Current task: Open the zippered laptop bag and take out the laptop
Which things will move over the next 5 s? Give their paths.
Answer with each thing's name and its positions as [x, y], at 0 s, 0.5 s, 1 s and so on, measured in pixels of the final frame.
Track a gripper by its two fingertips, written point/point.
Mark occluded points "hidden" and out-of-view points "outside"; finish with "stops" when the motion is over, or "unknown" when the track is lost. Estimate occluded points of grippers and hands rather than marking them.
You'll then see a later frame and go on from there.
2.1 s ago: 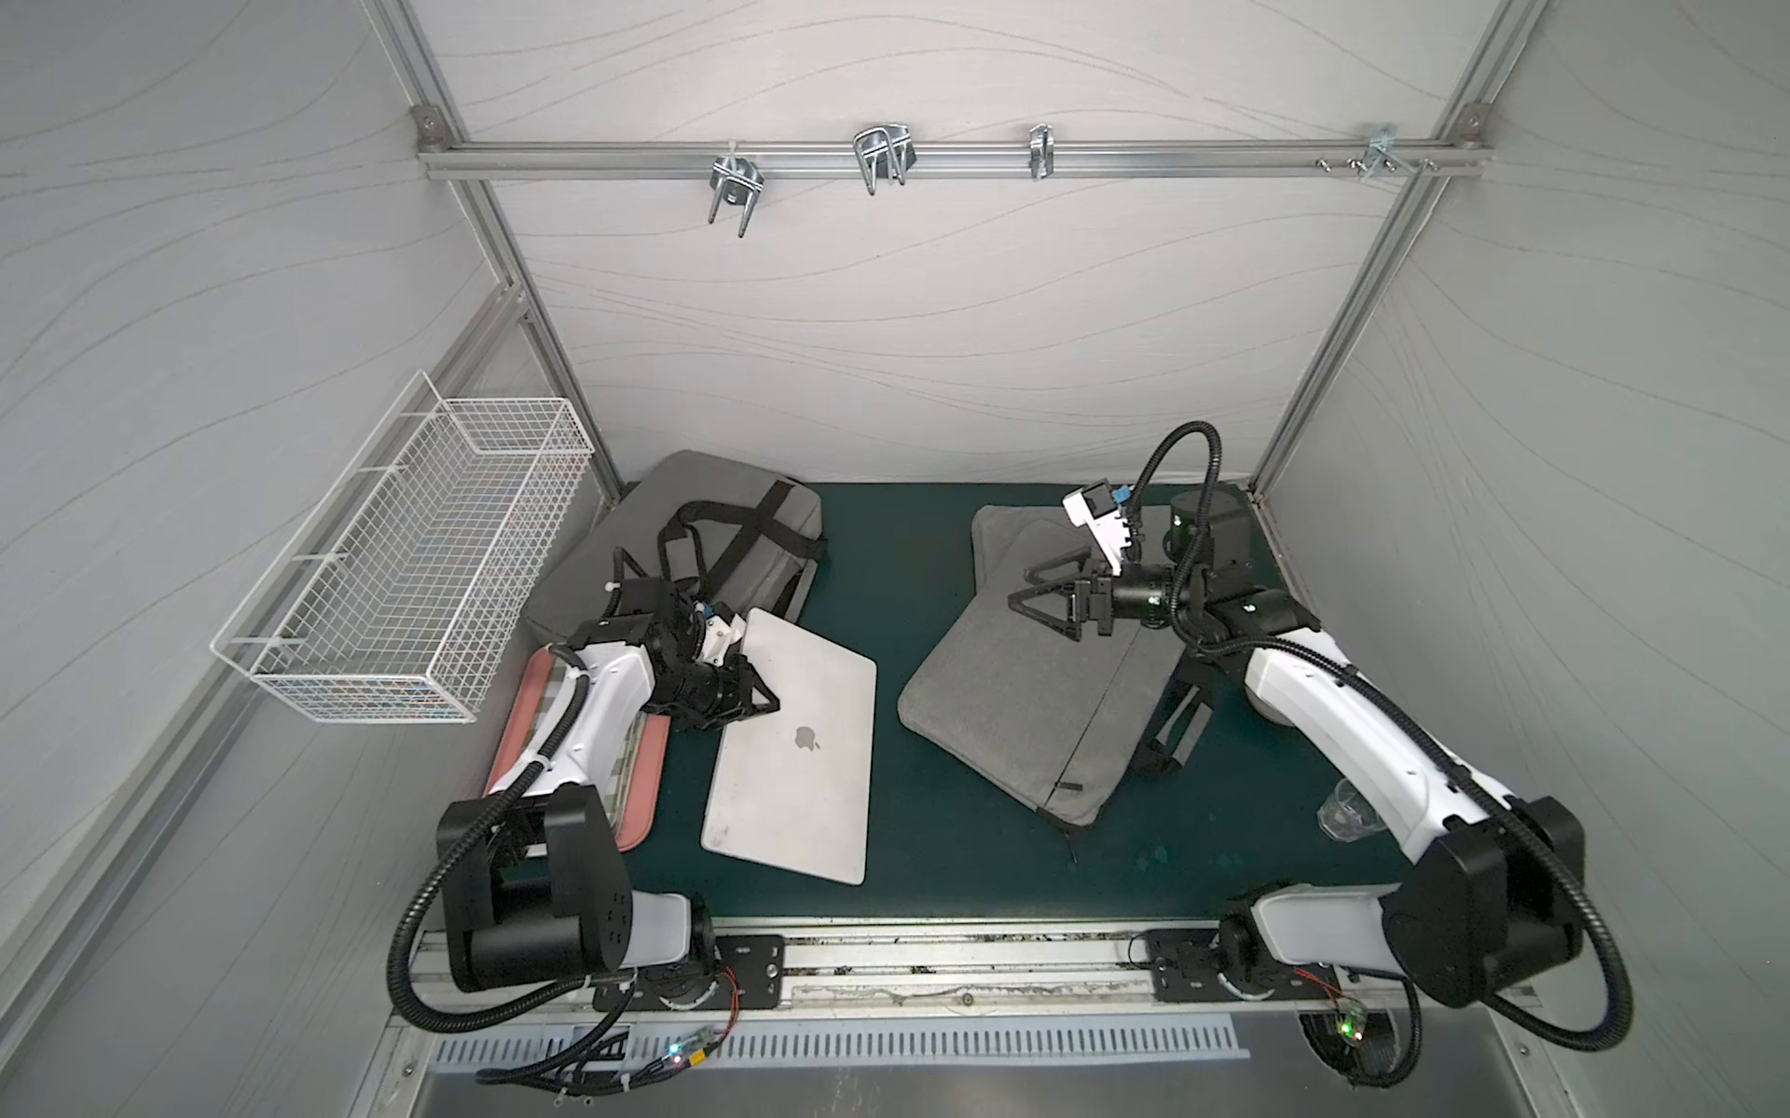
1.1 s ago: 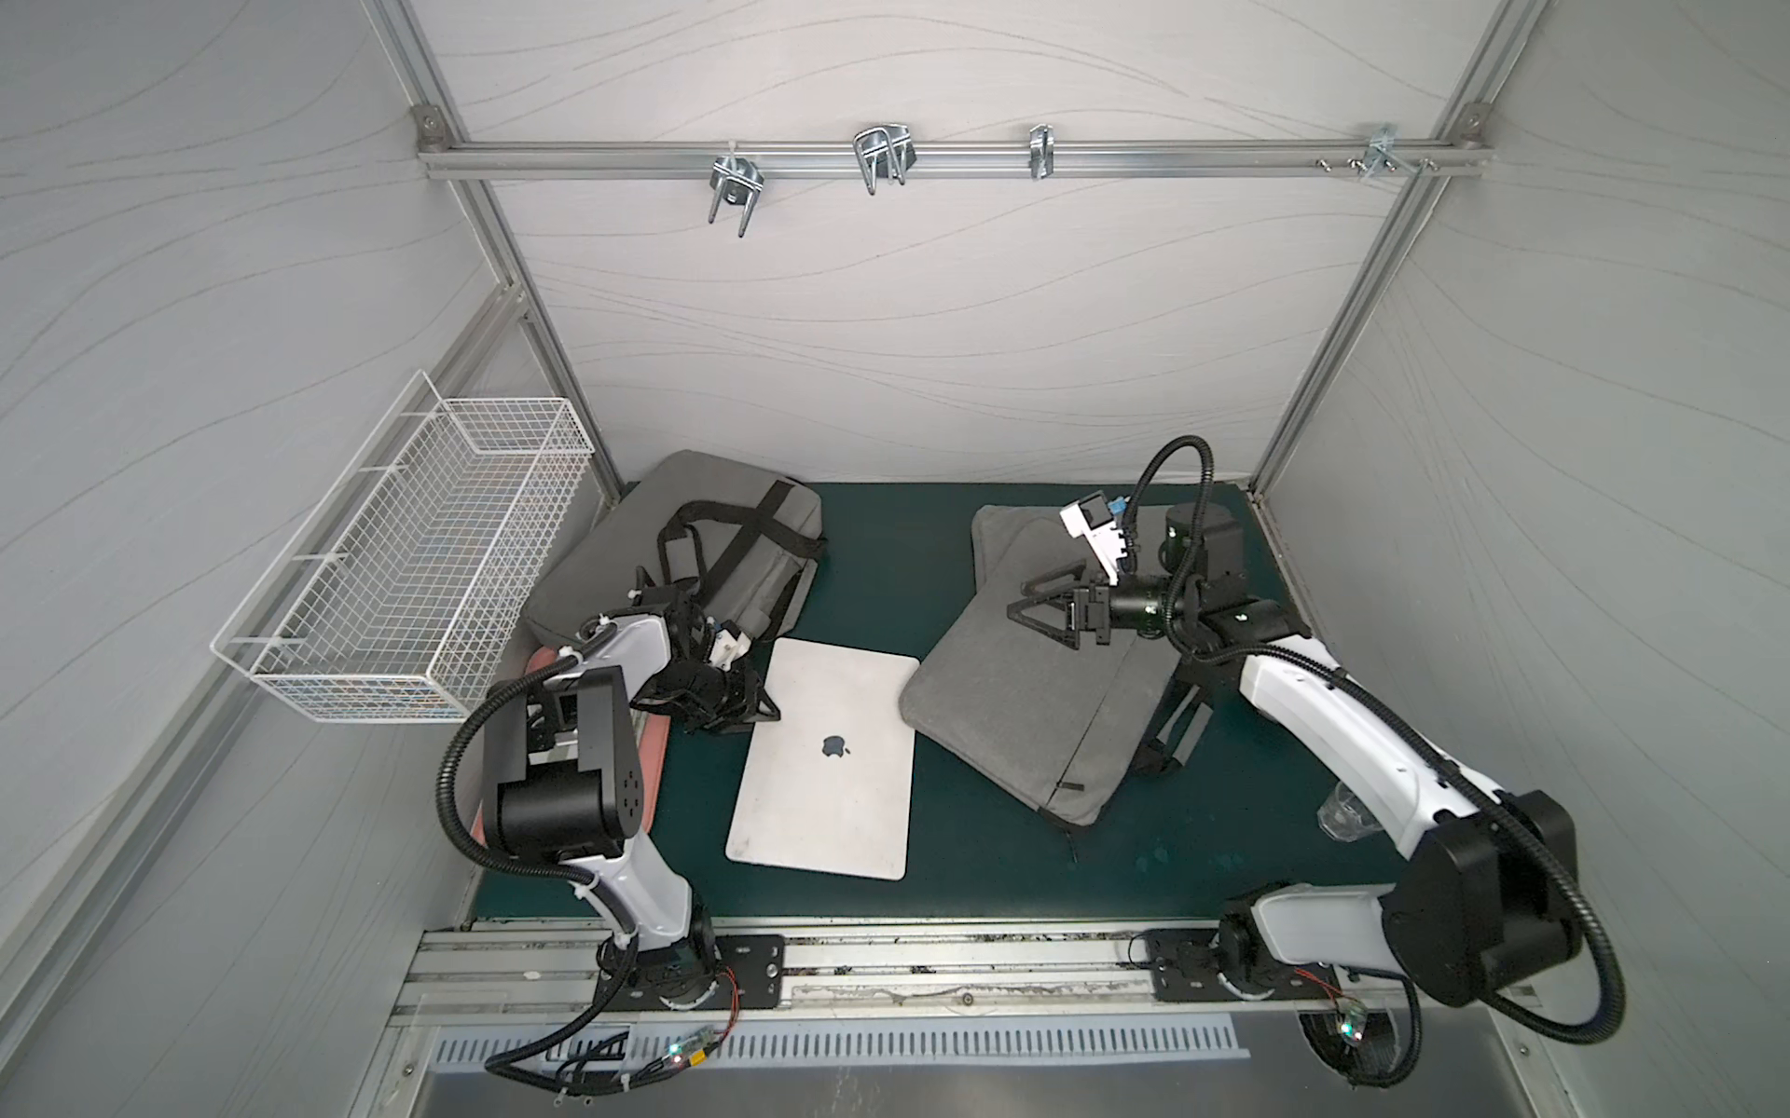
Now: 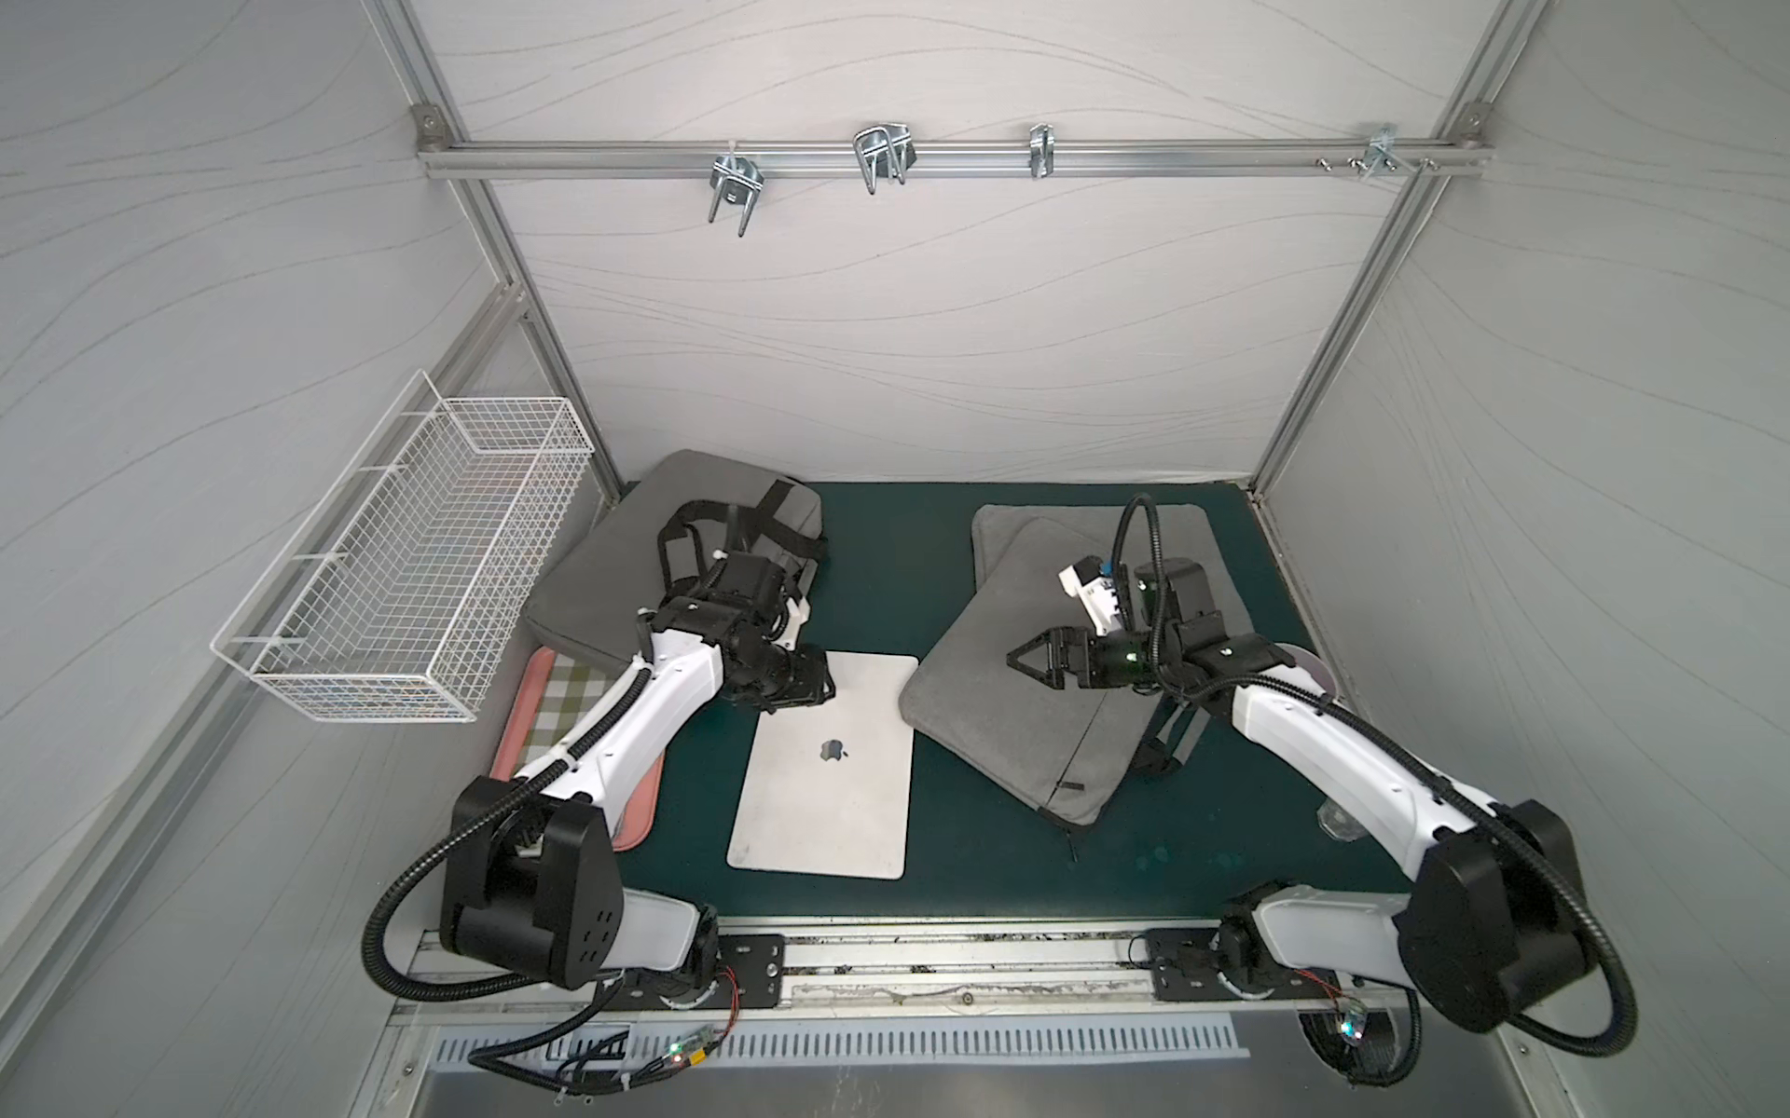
grey zippered laptop bag: [1054, 665] [1054, 665] [1053, 664] [1050, 662] [1047, 660] [1035, 654] [1021, 646] [1007, 639] [997, 635] stops
robot's left gripper: [801, 695]/[836, 692] [905, 685]/[935, 690] [939, 656]/[965, 666] [938, 656]/[958, 665] [920, 640]/[943, 650] [922, 641]/[944, 649] [941, 653]/[943, 653] [921, 595]/[923, 596] [915, 562]/[931, 566] [886, 546]/[913, 554] [848, 590]/[879, 596]
robot's right gripper: [1012, 658]/[1051, 656] [1095, 694]/[1145, 718] [1112, 722]/[1152, 756] [1102, 727]/[1124, 745] [1110, 732]/[1114, 734] [1112, 731]/[1115, 733] [1105, 729]/[1108, 731] [1048, 709]/[1051, 710] [990, 709]/[996, 712] [962, 701]/[995, 708] [992, 715]/[1026, 683]

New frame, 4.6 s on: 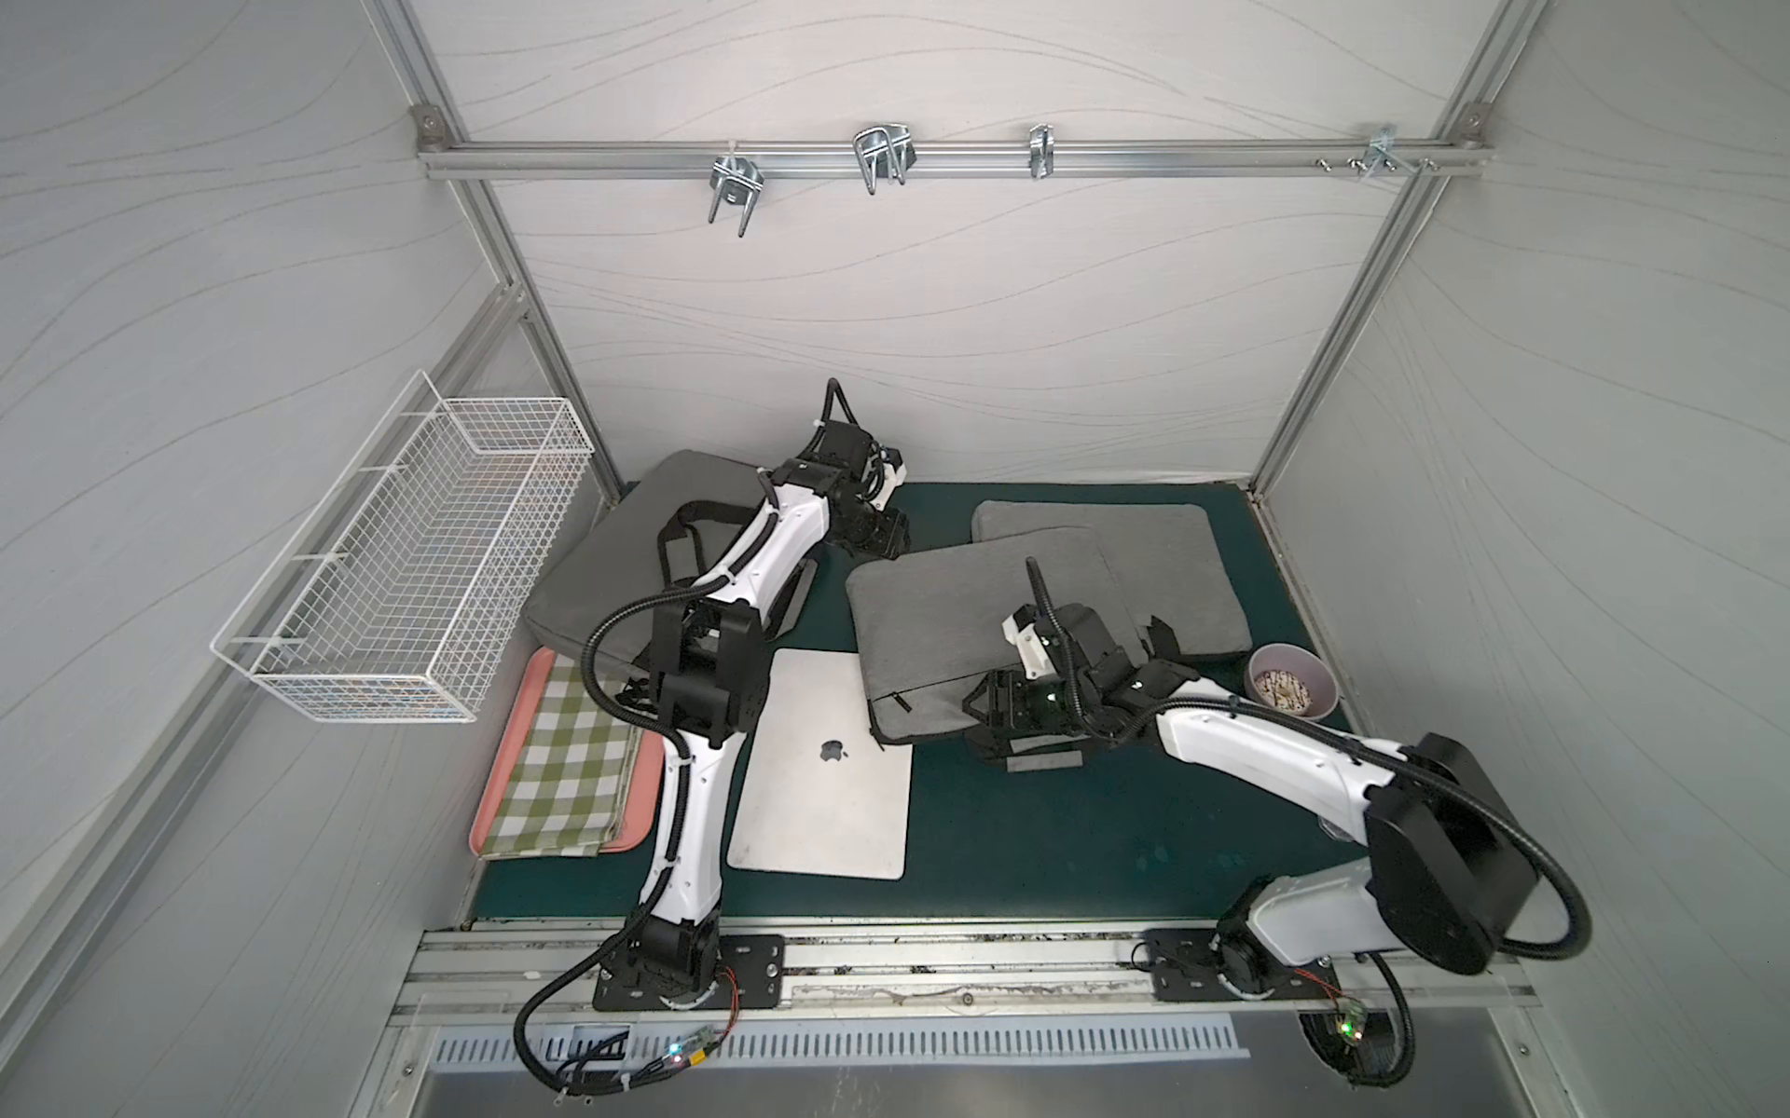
robot's left gripper: [880, 538]/[908, 547] [840, 621]/[871, 626] [822, 737]/[853, 737] [828, 754]/[857, 755] [849, 725]/[873, 733] [863, 717]/[885, 728] [886, 706]/[901, 719] [895, 701]/[901, 707] [898, 703]/[898, 704] [891, 696]/[891, 696] [870, 718]/[870, 718]
robot's right gripper: [967, 703]/[1003, 705] [997, 722]/[1026, 684] [976, 758]/[984, 706] [962, 701]/[963, 698] [975, 681]/[975, 680] [980, 672]/[980, 671] [983, 660]/[983, 659] [984, 656]/[985, 655] [986, 652]/[986, 651] [982, 653]/[983, 652] [955, 682]/[955, 682]

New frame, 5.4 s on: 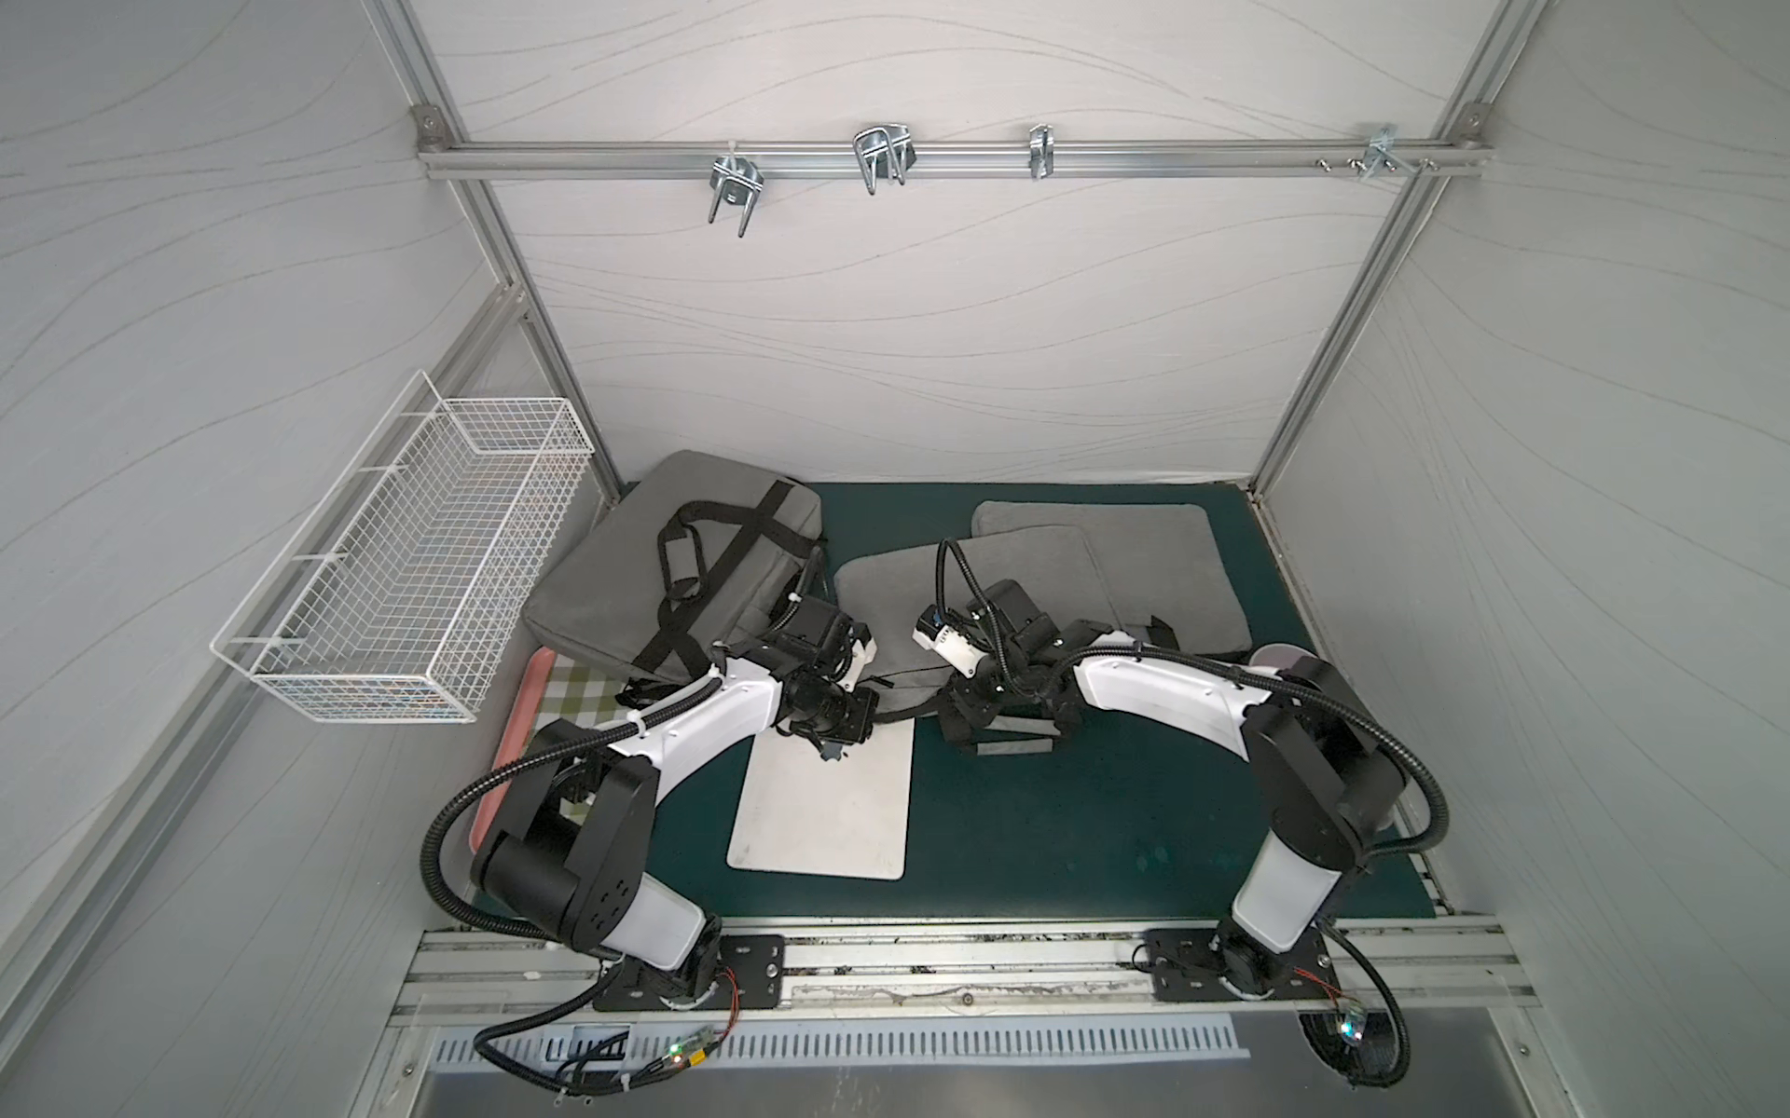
robot's left gripper: [872, 730]/[873, 730] [875, 735]/[876, 736] [874, 739]/[875, 739] [902, 742]/[914, 743] [834, 697]/[860, 690] [844, 729]/[866, 714] [869, 721]/[869, 720] [871, 711]/[871, 711] stops
robot's right gripper: [944, 692]/[944, 691] [942, 699]/[942, 698] [939, 711]/[939, 710] [928, 719]/[928, 718] [940, 716]/[940, 715] [942, 716]/[942, 715] [949, 719]/[949, 719] [925, 728]/[944, 702] [884, 782]/[899, 764] [875, 750]/[890, 735] [879, 735]/[886, 729]

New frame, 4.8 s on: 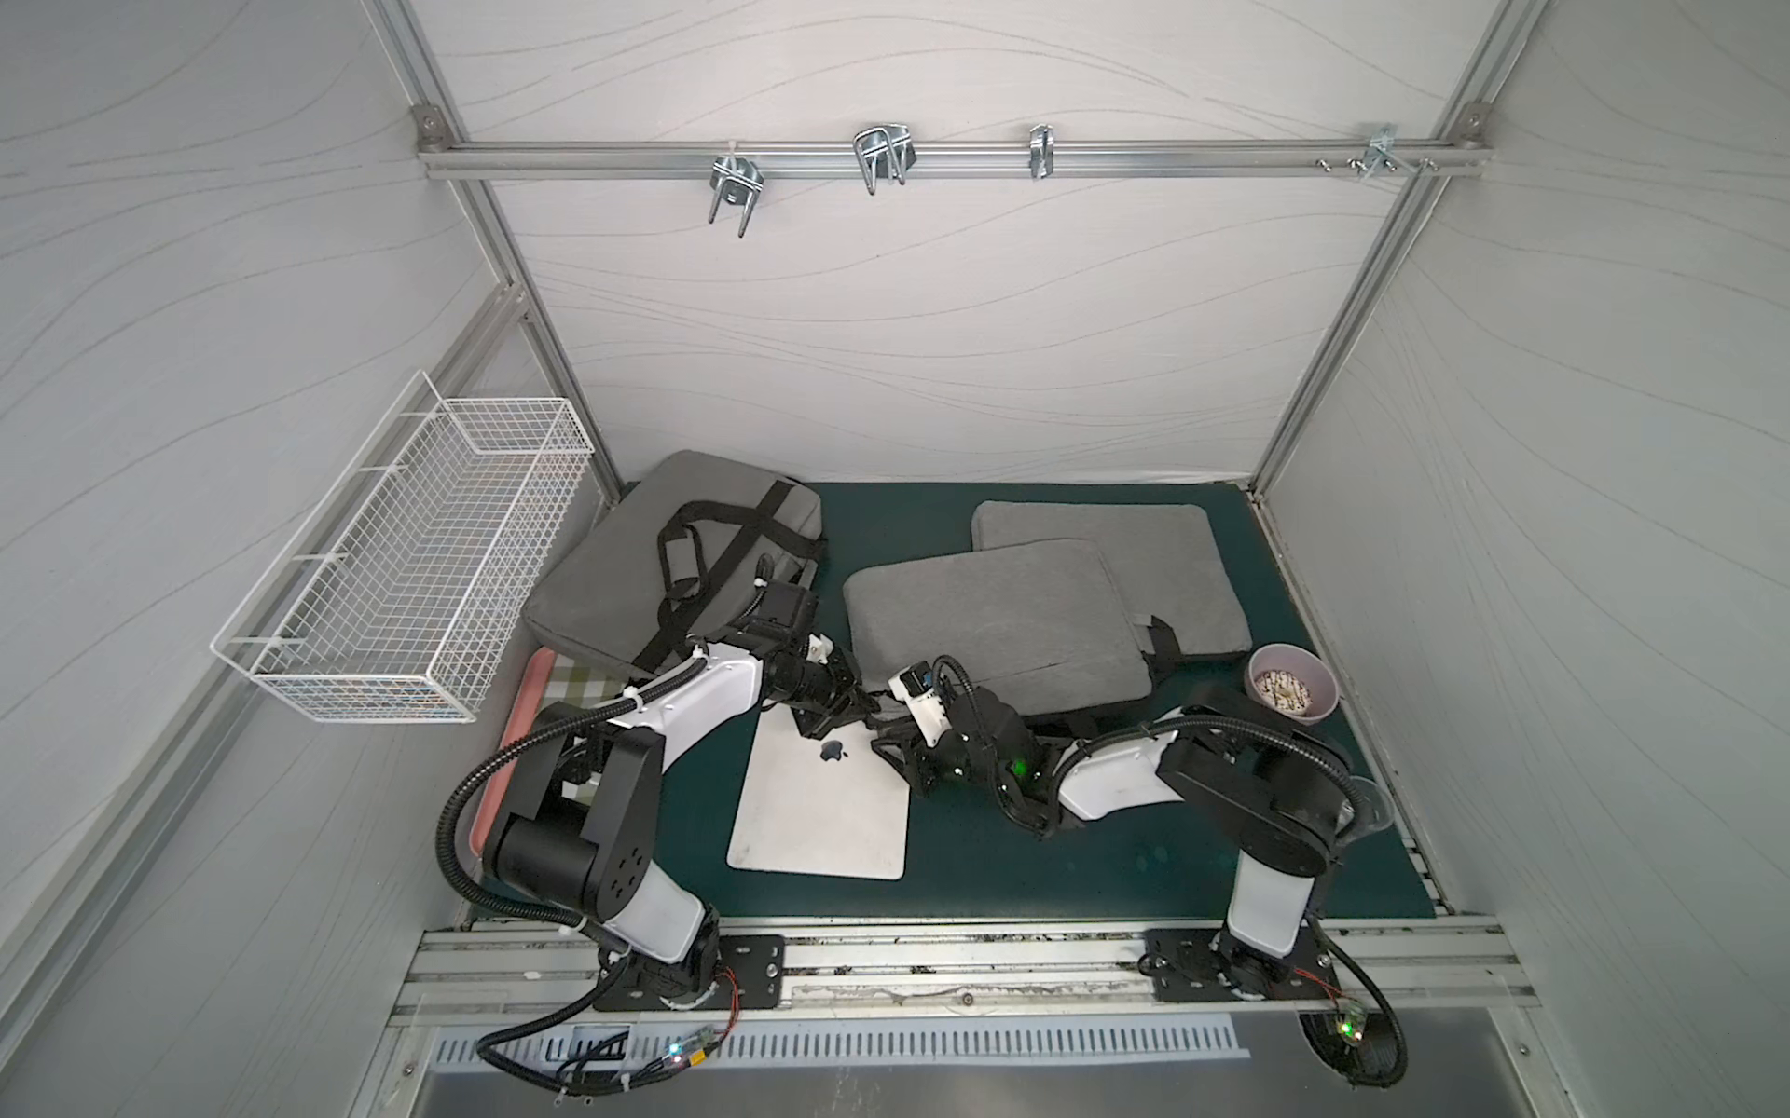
robot's left gripper: [879, 710]/[880, 709] [881, 712]/[882, 712] [880, 714]/[880, 714] [882, 717]/[882, 716] [882, 710]/[882, 709] [877, 700]/[877, 700] [868, 688]/[868, 688] [855, 685]/[855, 685] [854, 684]/[855, 684] [854, 699]/[875, 688] [901, 673]/[929, 696]
robot's right gripper: [876, 737]/[887, 727] [877, 742]/[884, 735] [872, 747]/[878, 739] [873, 736]/[874, 735] [896, 730]/[896, 730] [948, 728]/[948, 728] [1030, 705]/[1030, 705] [1133, 683]/[1133, 683] [1152, 670]/[1152, 670] [1138, 655]/[1148, 655] [1123, 659]/[1162, 661]

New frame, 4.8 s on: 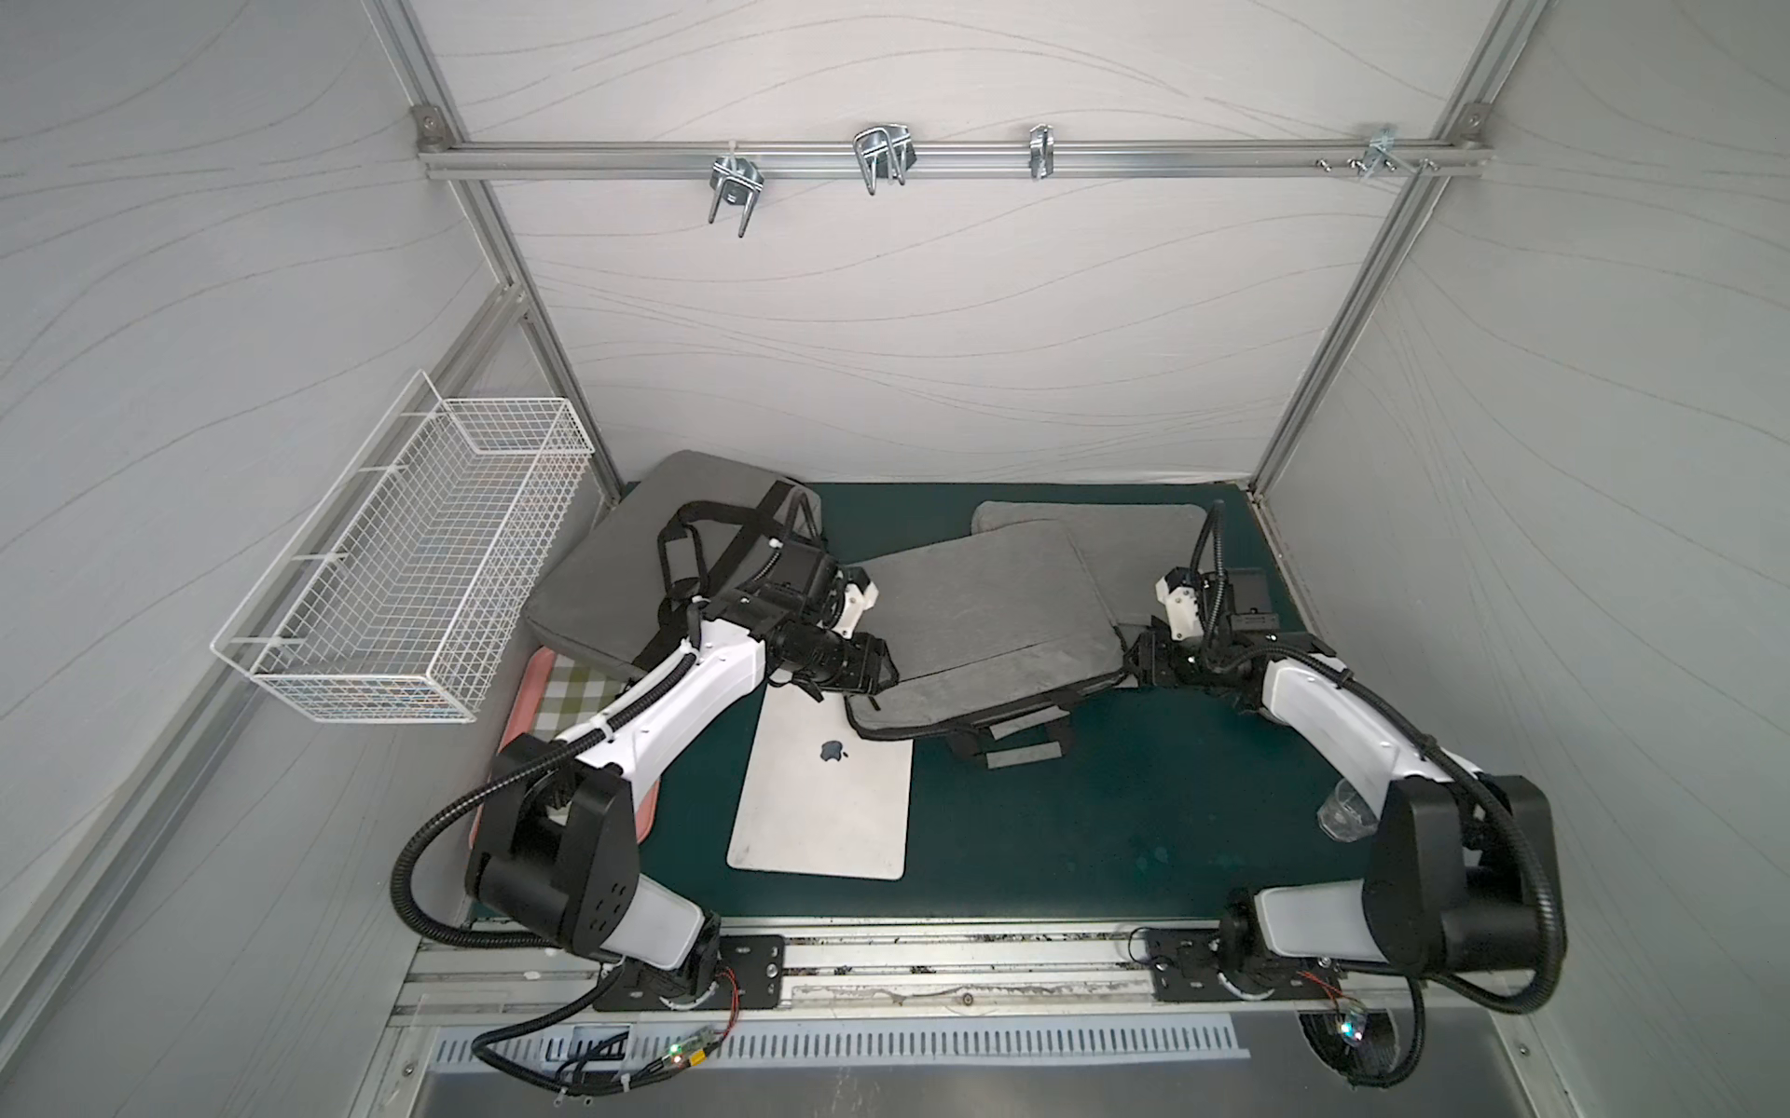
robot's left gripper: [865, 675]/[898, 679] [942, 697]/[957, 735] [968, 680]/[979, 719] [973, 675]/[978, 692] [973, 659]/[974, 660] [971, 573]/[971, 574] [976, 579]/[976, 579] [980, 585]/[980, 585] [986, 589]/[987, 590] [979, 587]/[979, 587] [971, 581]/[971, 581]
robot's right gripper: [1127, 659]/[1159, 660] [1112, 678]/[1156, 686] [1107, 703]/[1150, 715] [1107, 714]/[1150, 728] [1098, 710]/[1134, 730] [1081, 675]/[1104, 699] [1022, 656]/[1042, 678] [971, 646]/[985, 665] [949, 626]/[957, 642] [955, 625]/[958, 630] [994, 648]/[998, 655]

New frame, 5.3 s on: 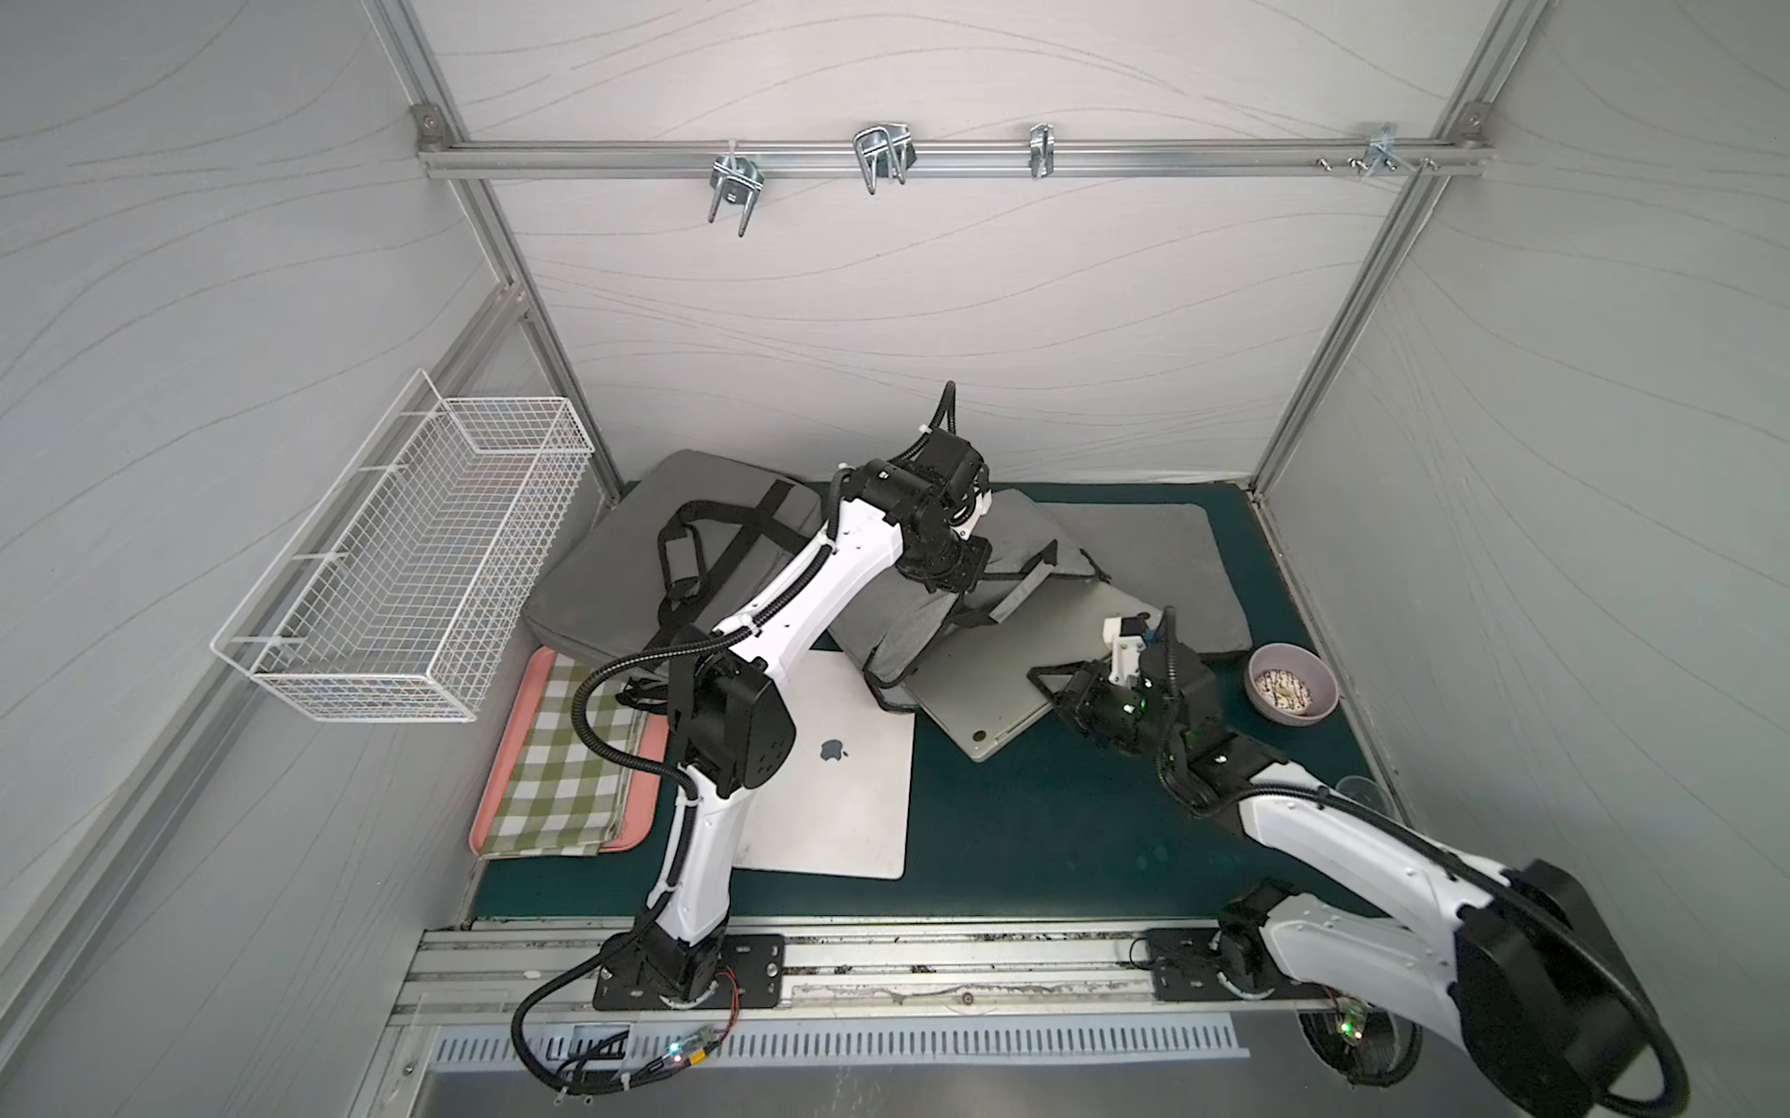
grey zippered laptop bag: [959, 598] [959, 598] [957, 601] [943, 601] [943, 601] [943, 601] [944, 604] [944, 607] [926, 603] [854, 584] [780, 573]
dark grey laptop: [1026, 651] [1108, 685] [1130, 682] [1106, 674] [1088, 676] [1083, 674] [1081, 675] [1079, 676] [1073, 672] [1059, 666] [1054, 657]
robot's left gripper: [965, 579]/[965, 580] [965, 592]/[979, 596] [938, 598]/[966, 611] [845, 540]/[875, 556] [833, 554]/[863, 567] [834, 567]/[862, 579] [837, 587]/[861, 598] [841, 591]/[842, 591] [825, 579]/[826, 579] [730, 588]/[731, 588] [642, 576]/[643, 576]
robot's right gripper: [1035, 669]/[1041, 676] [1120, 702]/[1126, 709] [1146, 700]/[1152, 706] [1114, 686]/[1120, 691] [1106, 687]/[1113, 693] [1103, 685]/[1110, 691] [1098, 685]/[1104, 691] [1098, 686]/[1104, 692] [1094, 680]/[1100, 686] [1076, 671]/[1081, 676] [1072, 667]/[1077, 672]

